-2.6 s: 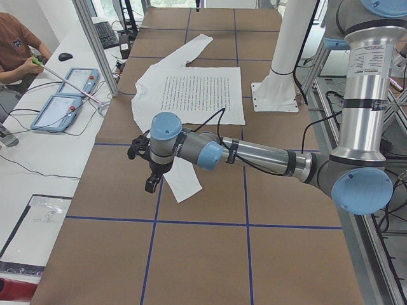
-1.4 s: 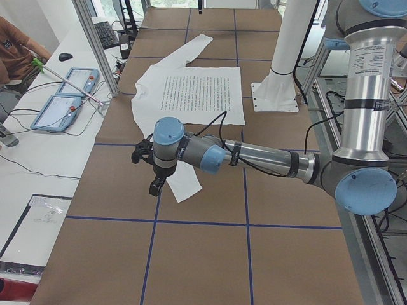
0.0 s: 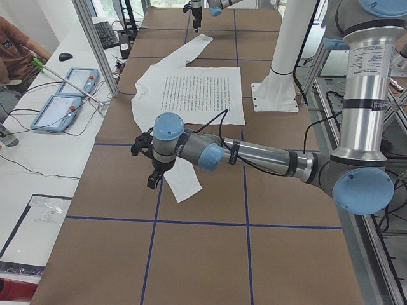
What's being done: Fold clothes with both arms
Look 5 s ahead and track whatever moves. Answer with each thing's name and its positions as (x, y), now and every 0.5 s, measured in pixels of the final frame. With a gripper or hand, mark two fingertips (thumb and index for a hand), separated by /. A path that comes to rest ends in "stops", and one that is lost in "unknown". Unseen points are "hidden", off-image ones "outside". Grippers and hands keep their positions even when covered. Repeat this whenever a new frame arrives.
robot's left gripper: (155, 186)/(167, 168) (155, 184)/(167, 166) (155, 183)/(167, 165) (154, 182)/(167, 164) (155, 179)/(168, 162) (155, 178)/(167, 161) (154, 175)/(167, 158) stops
robot's right gripper: (197, 33)/(200, 29) (199, 36)/(202, 31) (201, 38)/(203, 33) (203, 37)/(203, 36) (201, 34)/(201, 34) (194, 32)/(194, 32) (176, 43)/(176, 43) (166, 65)/(166, 65) (172, 86)/(172, 86) (175, 94)/(175, 94) (170, 98)/(171, 98)

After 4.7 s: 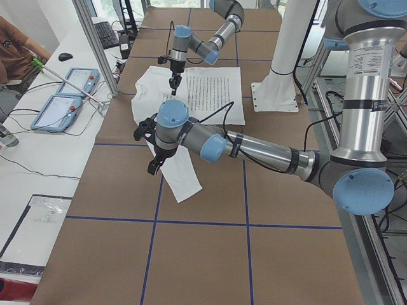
human hand on the left: (32, 61)/(36, 66) (32, 61)/(36, 66) (32, 61)/(36, 66) (32, 61)/(36, 66) (23, 42)/(29, 46) outside outside outside outside outside outside
robot's left gripper: (155, 172)/(168, 155) (157, 172)/(169, 155) (161, 178)/(172, 161) (158, 198)/(167, 181) (166, 202)/(172, 187) (174, 204)/(180, 190) (179, 203)/(184, 191) (181, 203)/(186, 193) (183, 199)/(184, 196) (182, 175)/(182, 175) (175, 125)/(175, 125)
robot's right gripper: (174, 96)/(174, 96) (168, 99)/(171, 98) (163, 96)/(170, 93) (163, 74)/(172, 72) (170, 54)/(177, 52) (171, 50)/(178, 48) (171, 50)/(178, 47) (171, 49)/(178, 47) (172, 49)/(178, 46) (173, 47)/(179, 45) (177, 40)/(182, 37)

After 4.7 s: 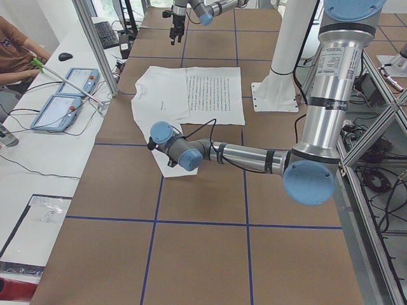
white long-sleeve printed shirt: (182, 108) (184, 103) (186, 98) (187, 95) stops
robot's left gripper: (181, 159)/(181, 159) (176, 107)/(176, 106) (178, 70)/(179, 70) (184, 59)/(184, 58) (188, 58)/(188, 58) (187, 59)/(187, 58) (187, 58)/(188, 47) (187, 66)/(187, 55) (191, 76)/(193, 65) (193, 79)/(195, 68) (193, 80)/(195, 68)
robot's right gripper: (173, 46)/(180, 43) (180, 36)/(183, 32) (184, 31)/(187, 27) (185, 29)/(188, 26) (186, 29)/(189, 25) (187, 29)/(190, 25) (188, 30)/(191, 26) (197, 40)/(202, 38) (219, 60)/(225, 58) (232, 68)/(239, 65) (236, 69)/(242, 66)

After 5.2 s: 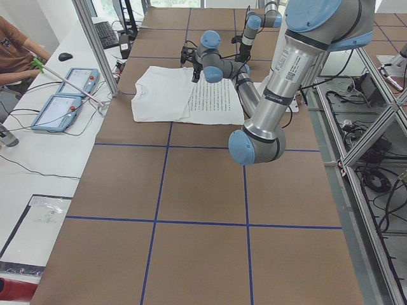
robot's left gripper: (193, 81)/(195, 69) (193, 81)/(195, 69) (193, 81)/(195, 69) (193, 81)/(195, 69) (193, 81)/(195, 68) (194, 80)/(196, 68) (206, 88)/(204, 76) (232, 111)/(227, 100) (243, 120)/(238, 111) (246, 124)/(241, 116) (245, 126)/(242, 120)

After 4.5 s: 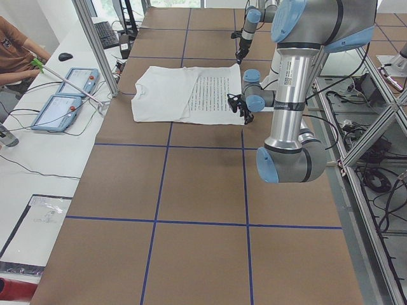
white long-sleeve printed shirt: (188, 95) (188, 95) (188, 95) (189, 95) (191, 94) (193, 93) (190, 94) (186, 95) (181, 94) (176, 94) (172, 94)
robot's left gripper: (246, 124)/(241, 116) (245, 126)/(242, 120) (244, 125)/(243, 122) (243, 119)/(243, 119) (245, 111)/(245, 111) (249, 110)/(249, 110) (248, 106)/(248, 105) (218, 97)/(218, 97) (188, 99)/(188, 99) (168, 105)/(168, 105) (158, 108)/(158, 108)
robot's right gripper: (239, 64)/(239, 64) (239, 64)/(239, 64) (239, 64)/(239, 64) (239, 64)/(239, 64) (243, 63)/(243, 63) (249, 62)/(249, 62) (245, 60)/(245, 60) (227, 55)/(227, 55) (201, 54)/(201, 54) (181, 57)/(181, 57) (167, 60)/(167, 60)

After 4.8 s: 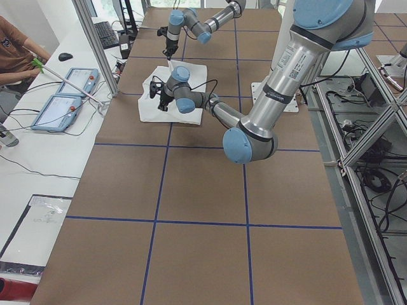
robot's left gripper: (161, 108)/(161, 108) (153, 108)/(153, 108) (146, 112)/(146, 112) (142, 112)/(142, 112) (142, 115)/(142, 112) stops
robot's right gripper: (171, 60)/(171, 60) (164, 60)/(164, 60) (163, 61)/(163, 61) (162, 62)/(162, 62) (162, 62)/(162, 62) (158, 63)/(162, 60) (168, 63)/(176, 60) (187, 64)/(196, 61) (193, 68)/(201, 65) (195, 70)/(202, 67) (198, 70)/(200, 69)

